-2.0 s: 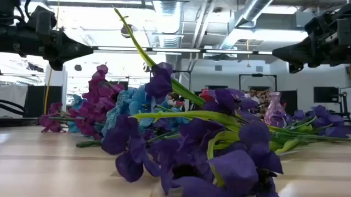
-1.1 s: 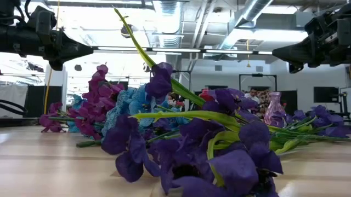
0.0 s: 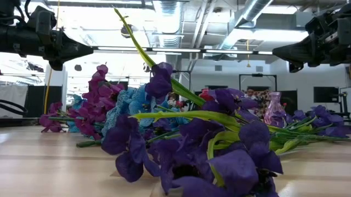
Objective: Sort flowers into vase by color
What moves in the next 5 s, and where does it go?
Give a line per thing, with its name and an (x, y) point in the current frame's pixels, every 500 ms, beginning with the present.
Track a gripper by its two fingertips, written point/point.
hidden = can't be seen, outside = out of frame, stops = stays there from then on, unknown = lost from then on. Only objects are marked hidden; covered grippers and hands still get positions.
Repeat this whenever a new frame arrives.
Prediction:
light blue flower bunch: (144, 114) (144, 114) (144, 114) (144, 114) (144, 114) (144, 114) (144, 114) (144, 114) (144, 114) (147, 111) (153, 106)
robot's left gripper: (93, 52)/(93, 52) (93, 52)/(93, 51) (92, 57)/(94, 49) (96, 48)/(97, 36) (117, 54)/(122, 48) (128, 83)/(134, 81) (125, 112)/(132, 111) (127, 120)/(133, 120) (132, 118)/(133, 118) (133, 117)/(133, 117) (147, 100)/(147, 100)
robot's right gripper: (273, 52)/(272, 53) (273, 51)/(272, 52) (274, 48)/(269, 56) (272, 49)/(267, 59) (272, 49)/(267, 59) (272, 49)/(267, 59) (272, 49)/(267, 60) (272, 52)/(267, 62) stops

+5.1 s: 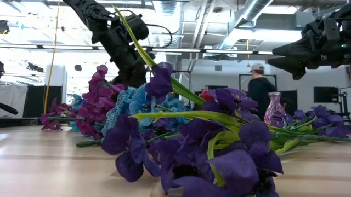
light blue flower bunch: (155, 105) (171, 71) (184, 40) (198, 24) (212, 28) (217, 36) (219, 36) (219, 37) (221, 41) (223, 47) (224, 51)
robot's left gripper: (149, 96)/(149, 96) (154, 62)/(154, 62) (178, 39)/(178, 39) (189, 30)/(189, 30) (210, 31)/(210, 31) (211, 42)/(211, 42) (212, 41)/(212, 41) (213, 41)/(213, 41) (214, 45)/(214, 45) (217, 51)/(217, 51) (217, 57)/(217, 57)

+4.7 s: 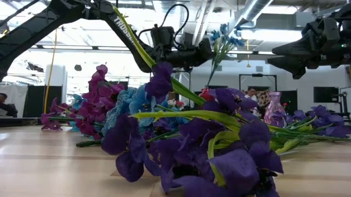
light blue flower bunch: (224, 48) (225, 53) (224, 57) (224, 59) stops
robot's left gripper: (217, 52)/(217, 52) (217, 57)/(217, 57) (216, 58)/(217, 57) (215, 60)/(218, 58) (211, 64)/(217, 62) (209, 66)/(215, 64) (209, 66)/(215, 64) (209, 66)/(215, 64) (211, 70)/(217, 68) (211, 71)/(217, 69) (214, 70)/(214, 70)

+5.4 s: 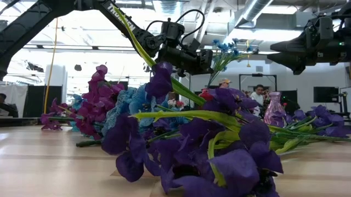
light blue flower bunch: (225, 60) (225, 59) (224, 58) (217, 57) (211, 58) (210, 62) (212, 61) (214, 59) stops
robot's left gripper: (213, 70)/(213, 70) (213, 69)/(213, 69) (214, 68)/(214, 68) (205, 69)/(205, 69) (203, 75)/(203, 75) (203, 80)/(203, 80) (200, 83)/(206, 80) (199, 83)/(207, 80) (195, 80)/(202, 78) (174, 71)/(179, 70) (153, 79)/(155, 77)

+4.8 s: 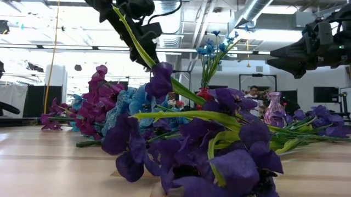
magenta flower bunch: (76, 117) (76, 117) (76, 117) (77, 116) (79, 115) (83, 112) (101, 97) (128, 73) (149, 48) (171, 30) (176, 22)
robot's left gripper: (158, 72)/(161, 71) (146, 94)/(146, 93) (131, 117)/(128, 117) (119, 128)/(116, 129) (118, 129)/(117, 130) (120, 122)/(120, 122) (133, 97)/(133, 97) (151, 72)/(151, 73) (169, 45)/(169, 46) (192, 21)/(192, 21) (195, 17)/(195, 18)
robot's right gripper: (270, 54)/(267, 63) (270, 55)/(267, 63) (270, 55)/(267, 64) (270, 55)/(267, 63) (270, 55)/(267, 63) (269, 55)/(267, 63) (266, 50)/(264, 59) (246, 49)/(247, 58) (233, 31)/(231, 44) (217, 15)/(214, 33) (199, 4)/(198, 26)

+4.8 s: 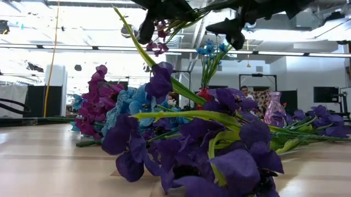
magenta flower bunch: (175, 24) (177, 20) (175, 15) (184, 3) (224, 3) (253, 6) (263, 13) (265, 21) (265, 28) (263, 33) (262, 38)
robot's left gripper: (194, 18)/(194, 18) (196, 14)/(196, 14) (197, 11)/(197, 13) outside/(194, 11) (178, 5)/(178, 18) (171, 55)/(170, 63) (173, 69)/(172, 73) stops
robot's right gripper: (207, 7)/(205, 28) outside/(191, 18) (194, 2)/(193, 10) (194, 6)/(193, 9) (217, 3)/(216, 5) (250, 2)/(250, 3) (264, 30)/(264, 30) (265, 39)/(266, 39) (262, 42)/(263, 42) (263, 51)/(264, 51) (264, 55)/(265, 55)

